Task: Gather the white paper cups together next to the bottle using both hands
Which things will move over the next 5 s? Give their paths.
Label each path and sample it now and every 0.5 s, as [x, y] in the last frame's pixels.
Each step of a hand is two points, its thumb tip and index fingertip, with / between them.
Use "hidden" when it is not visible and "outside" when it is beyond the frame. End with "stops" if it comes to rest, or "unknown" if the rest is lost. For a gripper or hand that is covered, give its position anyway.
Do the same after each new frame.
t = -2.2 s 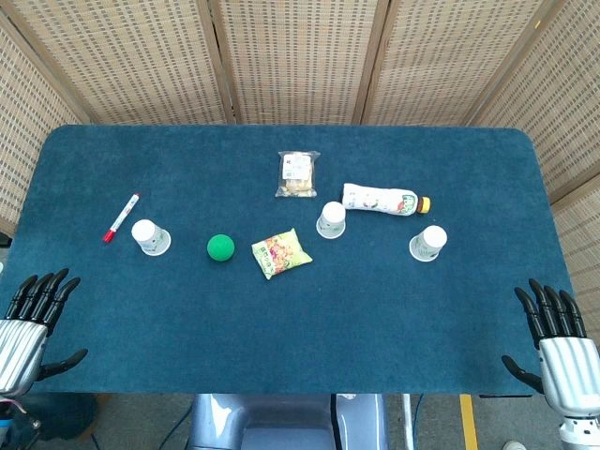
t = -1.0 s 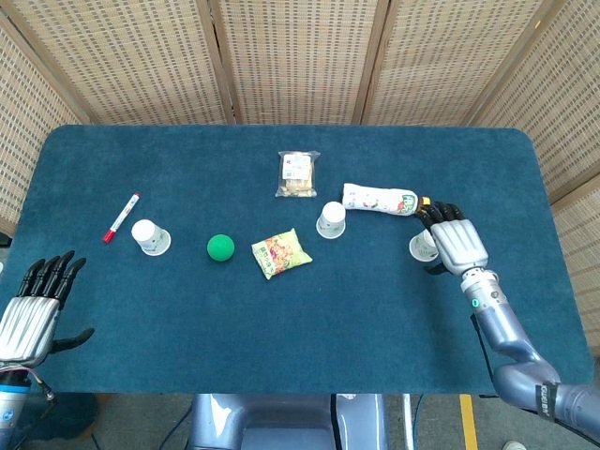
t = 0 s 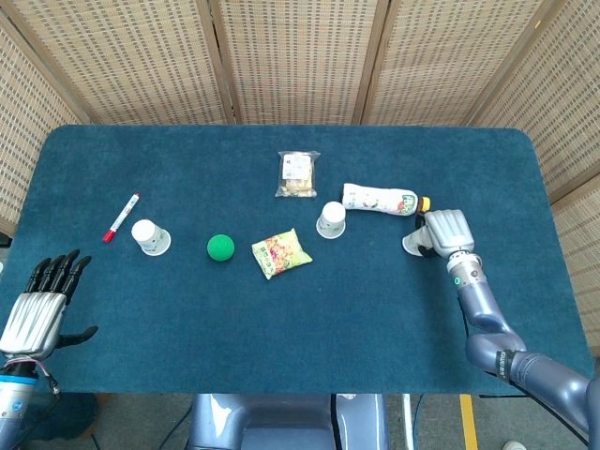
white paper cup: [422, 240] [392, 224] [366, 222] [355, 219] stops
white paper cup: [151, 238] [151, 238] [151, 238] [151, 238] [151, 238] [151, 238] [151, 238] [151, 239] [161, 240] [215, 262] [292, 307]
left robot hand: [97, 327]/[90, 257] [95, 326]/[87, 255] [91, 323]/[82, 252] [91, 323]/[82, 252] [92, 325]/[85, 254] [103, 298]/[105, 231] [115, 264]/[130, 202] [136, 256]/[149, 206] [151, 253]/[160, 216] [201, 274]/[218, 239] [275, 314]/[308, 282]
right robot hand: [420, 248]/[417, 219] [390, 234]/[386, 202] [362, 232]/[356, 200] [354, 235]/[341, 190] [368, 244]/[351, 184] [419, 277]/[408, 214] [479, 317]/[476, 252] [485, 312]/[484, 248] [486, 311]/[486, 247] [490, 310]/[491, 245] [497, 307]/[501, 241]

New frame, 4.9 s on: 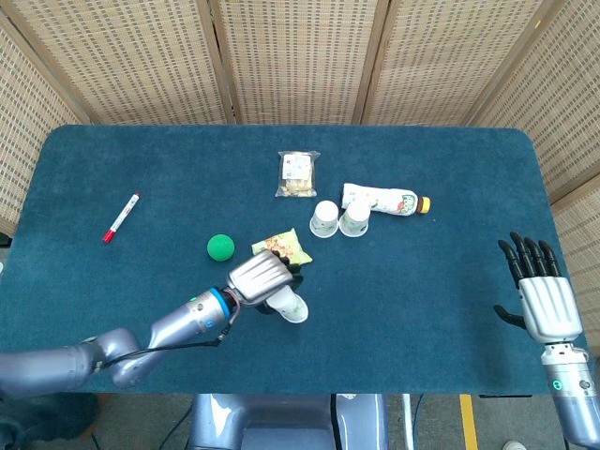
white paper cup: [288, 304] [305, 316] [307, 317] [307, 317] [307, 317] [307, 317] [306, 315] [306, 290] [331, 219] [346, 203] [343, 207]
left robot hand: [270, 311]/[301, 278] [288, 321]/[329, 292] [248, 280]/[286, 224] [116, 274]/[102, 203] [81, 288]/[60, 216] [86, 292]/[69, 220] [89, 293]/[75, 220] [92, 294]/[79, 221] [97, 293]/[86, 221] [100, 294]/[90, 221] [100, 294]/[91, 222]
right robot hand: [495, 307]/[499, 242] [501, 305]/[508, 239] [495, 309]/[499, 243] [448, 310]/[430, 248] [360, 326]/[315, 280] [320, 333]/[275, 298] [313, 328]/[278, 296] [313, 304]/[289, 271] [335, 233]/[323, 194] [345, 217]/[338, 177] [342, 221]/[333, 180]

